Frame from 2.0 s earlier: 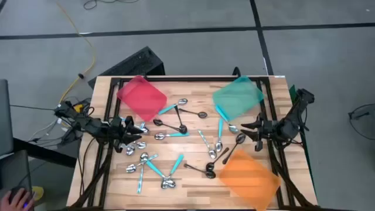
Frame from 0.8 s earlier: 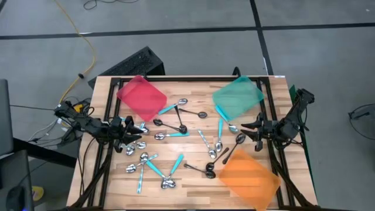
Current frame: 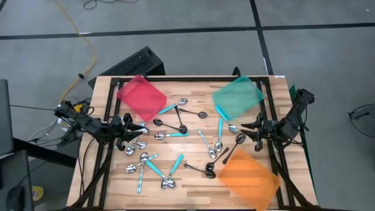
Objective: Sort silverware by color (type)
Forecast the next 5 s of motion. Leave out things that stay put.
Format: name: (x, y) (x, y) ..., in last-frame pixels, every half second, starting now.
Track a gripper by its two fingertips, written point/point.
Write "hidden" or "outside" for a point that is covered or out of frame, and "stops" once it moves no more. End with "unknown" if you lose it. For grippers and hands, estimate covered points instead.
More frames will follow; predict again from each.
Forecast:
robot's left gripper: (143, 129)/(142, 133) (143, 128)/(142, 130) (141, 116)/(141, 116) stops
robot's right gripper: (240, 129)/(241, 124) (240, 128)/(241, 123) (240, 129)/(241, 124) (243, 121)/(242, 119) (259, 100)/(259, 96) (260, 116)/(263, 113) (258, 130)/(264, 125) (250, 134)/(258, 128) (246, 137)/(252, 131) (242, 136)/(248, 130) (241, 139)/(246, 134)

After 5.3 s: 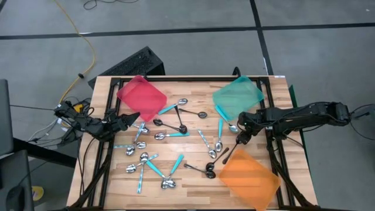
black spoon: (235, 147) (234, 149) (232, 150) (229, 147) (228, 146) (228, 144) (230, 147) (233, 151) (240, 161) (243, 165) (246, 172)
robot's right gripper: (241, 139)/(245, 135) (241, 138)/(242, 137) (240, 138)/(242, 137) (239, 136)/(240, 135) (239, 135)/(239, 135) (238, 134)/(239, 133) (237, 131)/(237, 131) (239, 137)/(239, 136) (243, 145)/(243, 144) (242, 149)/(242, 148) (247, 158)/(247, 158)

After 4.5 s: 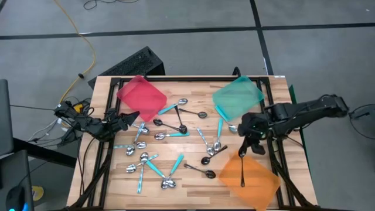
black spoon: (243, 165) (246, 172) (250, 179) (250, 182) (250, 181) (248, 179) (247, 179) stops
robot's right gripper: (242, 149)/(242, 148) (247, 158)/(247, 158) (246, 167)/(246, 167) (242, 168)/(242, 168) (240, 166)/(240, 166) (238, 162)/(238, 162) (239, 161)/(238, 161) (239, 160)/(238, 160) (238, 160)/(237, 159) (238, 158)/(237, 157) (238, 158)/(236, 155)

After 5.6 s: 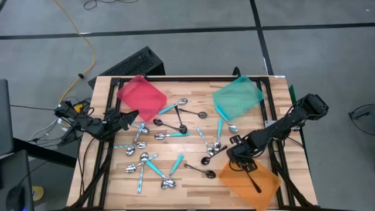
robot's right gripper: (239, 160)/(237, 157) (239, 161)/(238, 158) (240, 162)/(239, 159) (241, 163)/(239, 157) (238, 153)/(235, 147) (220, 129)/(220, 123) (222, 135)/(218, 129) (222, 138)/(217, 133) stops

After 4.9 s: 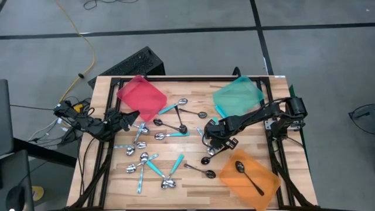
robot's right gripper: (219, 138)/(216, 135) (219, 138)/(215, 135) (218, 138)/(214, 136) (217, 138)/(214, 136) (217, 137)/(215, 136) (217, 137)/(216, 136) (214, 135)/(213, 134) (213, 135)/(213, 134) (208, 131)/(208, 131) (205, 109)/(205, 109) (219, 83)/(219, 83)

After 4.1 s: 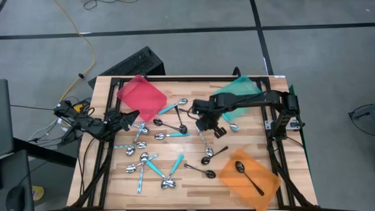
teal-handled spoon: hidden hidden hidden (235, 83) (239, 90) (244, 97) (244, 99) (243, 103) (243, 105) stops
robot's right gripper: (206, 128)/(206, 128) (208, 104)/(208, 104) (223, 78)/(223, 78) (231, 76)/(231, 76) (242, 82)/(242, 82) (247, 90)/(247, 90) (248, 95)/(248, 95) (248, 100)/(248, 100) (248, 102)/(248, 102) stops

